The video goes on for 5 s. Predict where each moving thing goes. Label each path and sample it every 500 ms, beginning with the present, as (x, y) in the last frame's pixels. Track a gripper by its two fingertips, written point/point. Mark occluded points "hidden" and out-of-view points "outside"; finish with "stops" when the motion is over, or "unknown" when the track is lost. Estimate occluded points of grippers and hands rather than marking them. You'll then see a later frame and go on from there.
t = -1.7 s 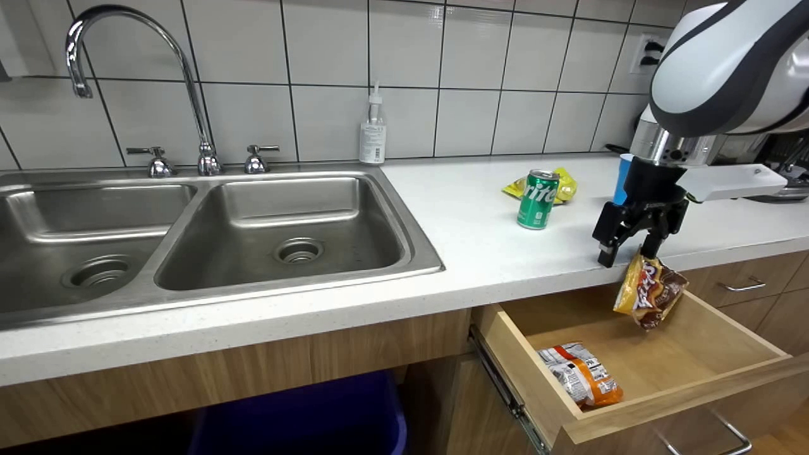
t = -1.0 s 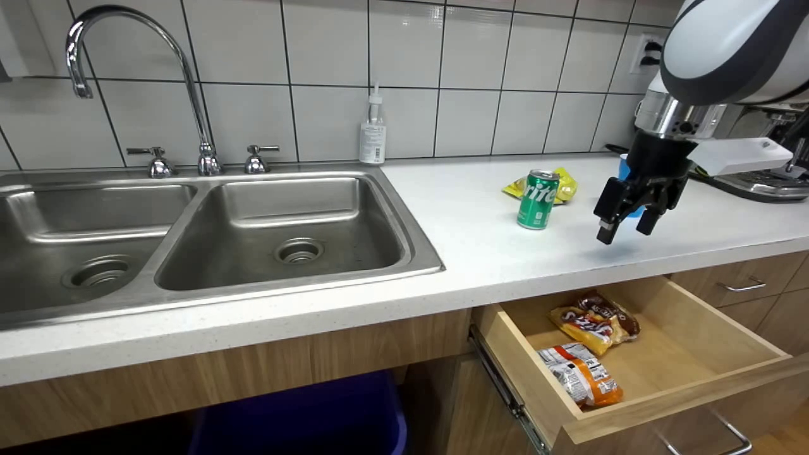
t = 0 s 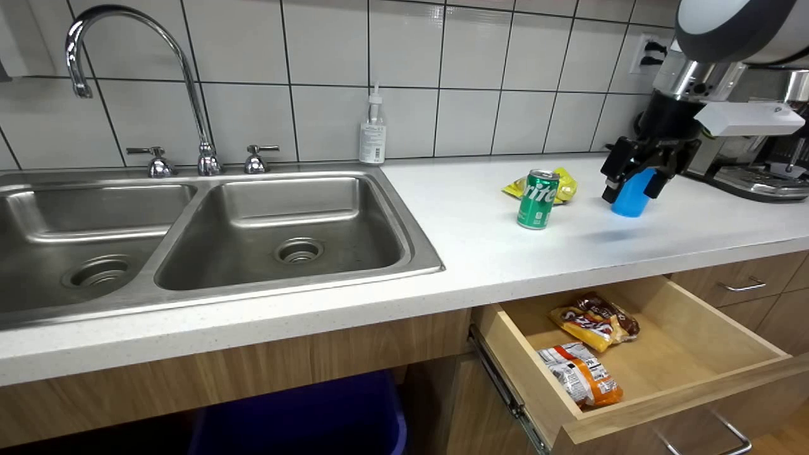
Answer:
gripper: (648, 196)/(611, 202) (640, 173)/(603, 178) (624, 163)/(588, 168) (602, 161)/(569, 166) (581, 157)/(551, 164) (567, 157)/(538, 164) (558, 160)/(530, 166) (560, 164)/(532, 170) (562, 170)/(534, 175) (559, 187)/(532, 192) (559, 170)/(532, 175)

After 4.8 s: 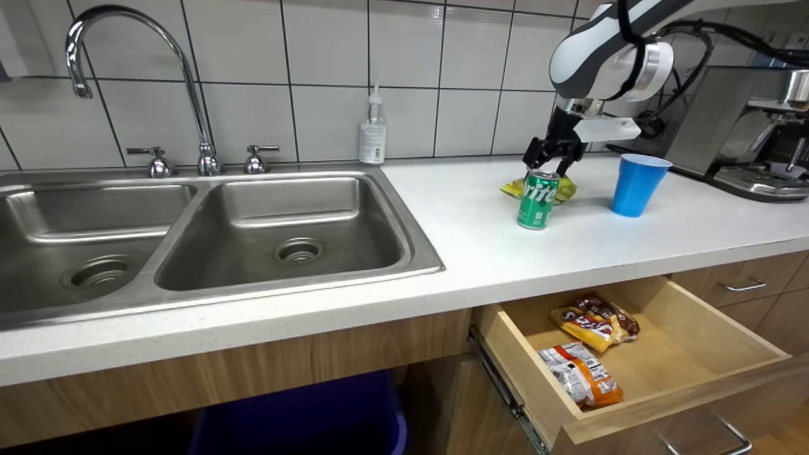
yellow Lay's chip bag: (538, 188) (539, 188) (540, 188) (542, 189) (544, 190) (547, 193) (559, 200) (575, 208) (589, 216) (600, 223) (609, 231)
gripper: (559, 176)/(532, 182) (556, 167)/(530, 172) (550, 175)/(524, 181) (554, 177)/(529, 184) (556, 183)/(530, 190) (560, 186)/(535, 194) (569, 192)/(544, 201) (583, 199)/(557, 208) (601, 205)/(574, 214) (609, 210)/(582, 221) (617, 218)/(590, 231)

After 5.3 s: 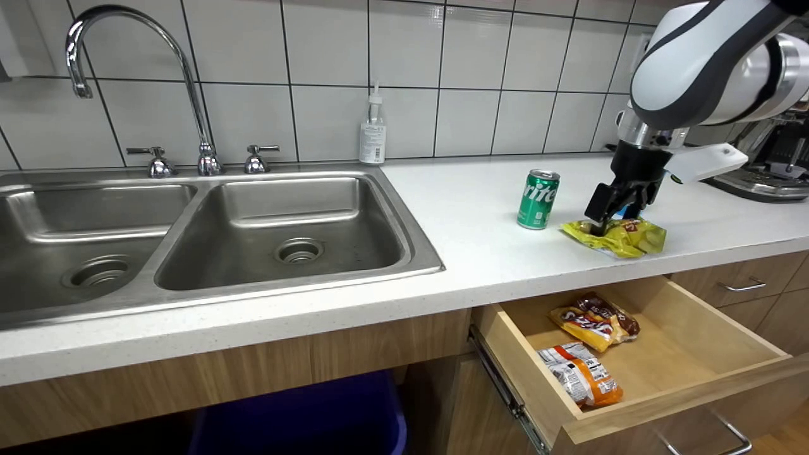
yellow Lay's chip bag: (616, 236) (637, 258) (659, 281) (660, 319) (661, 348) stops
gripper: (626, 226)/(598, 239) (652, 235)/(625, 250) (683, 253)/(658, 272) (710, 270)/(687, 293) (726, 259)/(701, 282) (740, 262)/(714, 280) (768, 272)/(749, 289) stops

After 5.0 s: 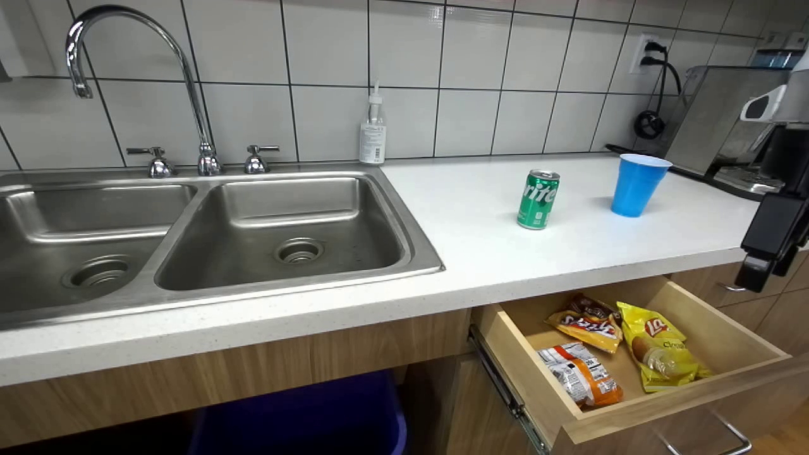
gripper: (769, 273)/(751, 289) (771, 276)/(753, 293) (793, 309)/(771, 328) (785, 308)/(758, 327) (781, 309)/(754, 328) (780, 310)/(751, 328) (761, 304)/(730, 322) (762, 316)/(729, 334) (758, 334)/(728, 355) (761, 348)/(729, 369) (772, 371)/(741, 395)

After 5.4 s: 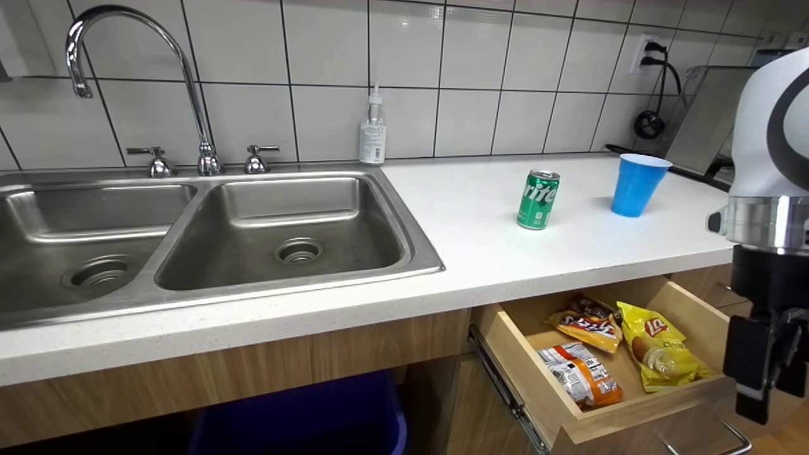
brown and yellow Fritos bag: (588, 322) (588, 322) (588, 322) (582, 317) (576, 310) (569, 302) (565, 298) (562, 295) stops
yellow Lay's chip bag: (661, 348) (661, 348) (661, 348) (653, 341) (644, 333) (634, 325) (629, 321) (624, 317) stops
orange and white snack bag: (580, 375) (580, 375) (580, 375) (572, 367) (563, 358) (555, 350) (551, 345) (547, 341) stops
wooden drawer with metal handle: (638, 369) (638, 369) (638, 369) (630, 364) (621, 356) (612, 349) (606, 345) (602, 342) stops
gripper: (784, 393)/(754, 419) (797, 418)/(772, 451) (791, 428)/outside (763, 426)/outside (729, 403)/(692, 431) (708, 388)/(667, 411) (703, 385)/(661, 406) (694, 375)/(652, 393) (693, 369)/(651, 386) (700, 366)/(657, 383) (701, 365)/(658, 382)

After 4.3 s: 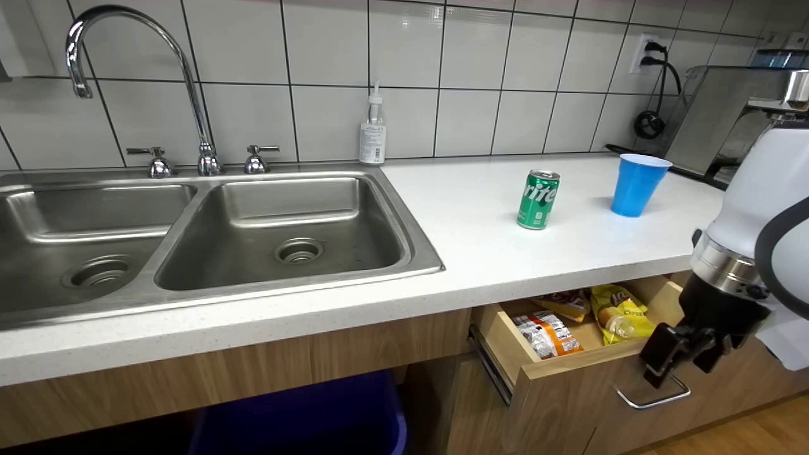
yellow Lay's chip bag: (622, 315) (622, 315) (622, 315) (621, 314) (612, 306) (604, 298) hidden hidden hidden hidden hidden
orange and white snack bag: (545, 339) (545, 339) (545, 339) (544, 338) (537, 329) (530, 319) (519, 305) hidden hidden hidden hidden
wooden drawer with metal handle: (599, 340) (599, 340) (599, 340) (599, 339) (590, 332) (582, 324) (568, 312) (561, 306) stops
gripper: (696, 367)/(653, 384) (701, 366)/(658, 382) (701, 365)/(658, 382) (701, 365)/(658, 382) (693, 355)/(651, 371) (673, 341)/(631, 355) (648, 325)/(608, 338) (635, 314)/(596, 326) (631, 312)/(591, 324) (638, 311)/(598, 323) (658, 317)/(616, 329)

